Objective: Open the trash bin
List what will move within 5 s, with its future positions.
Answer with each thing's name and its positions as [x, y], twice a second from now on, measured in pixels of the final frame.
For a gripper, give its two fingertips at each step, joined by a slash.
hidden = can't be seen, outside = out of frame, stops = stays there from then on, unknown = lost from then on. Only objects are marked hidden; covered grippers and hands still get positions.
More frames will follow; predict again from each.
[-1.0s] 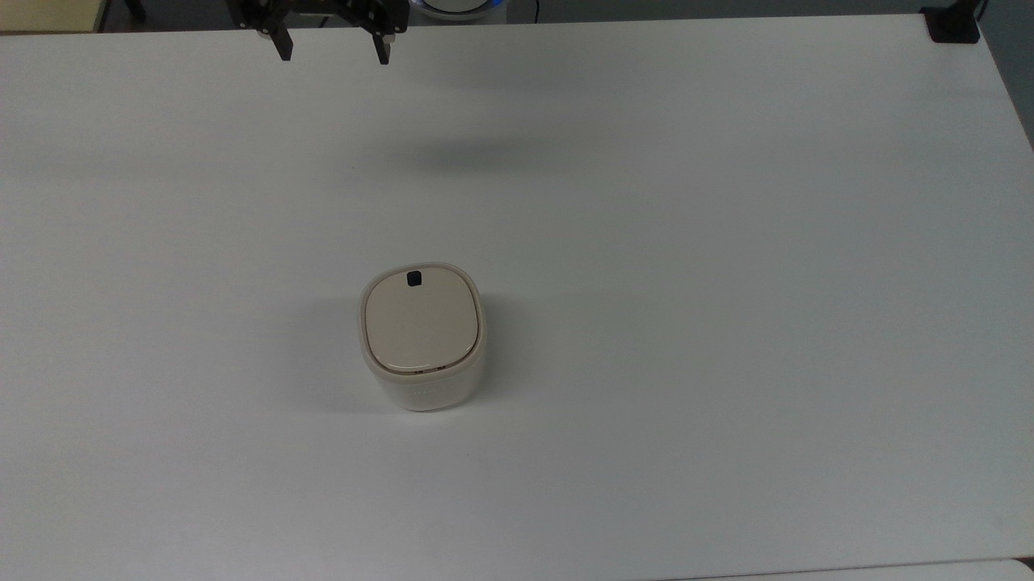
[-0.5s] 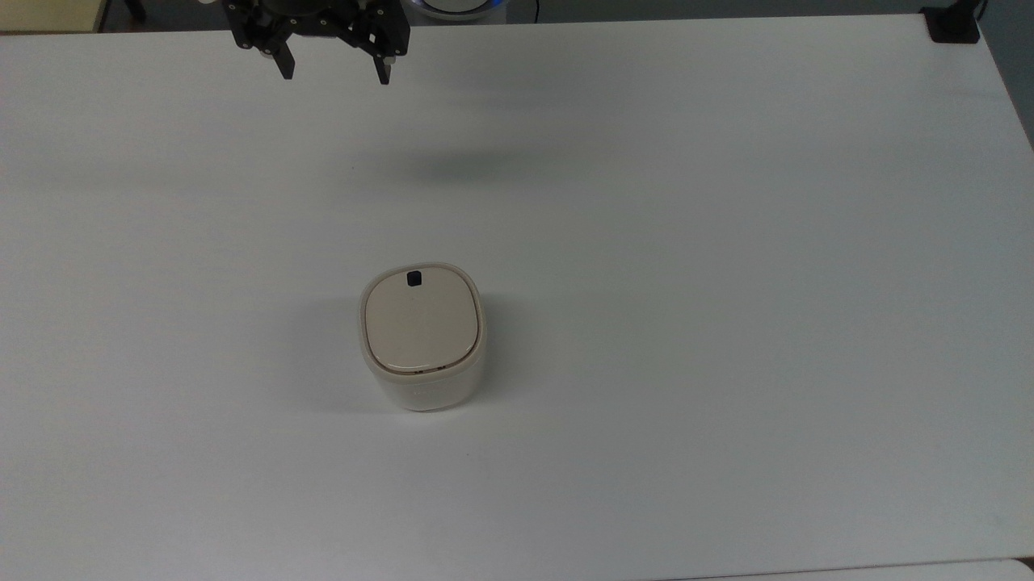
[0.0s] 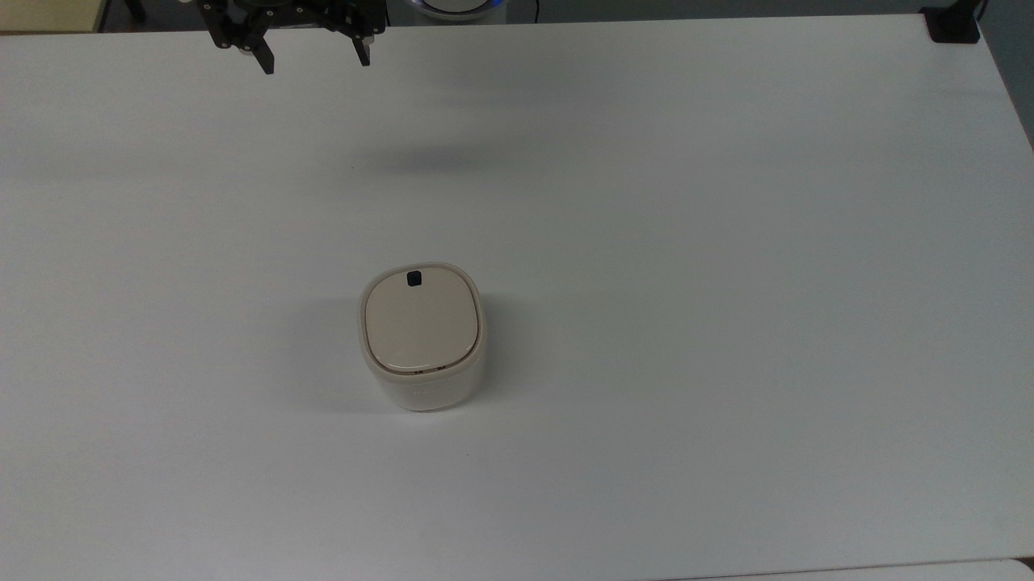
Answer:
black robot gripper: [270, 73]/[365, 65] [298, 82]/[352, 77] [339, 122]/[366, 120] [379, 207]/[390, 206] [396, 270]/[404, 269] [408, 297]/[416, 296] [405, 275]/[418, 273] [371, 184]/[416, 179] [325, 110]/[418, 105] [303, 94]/[400, 105] [292, 86]/[390, 104]

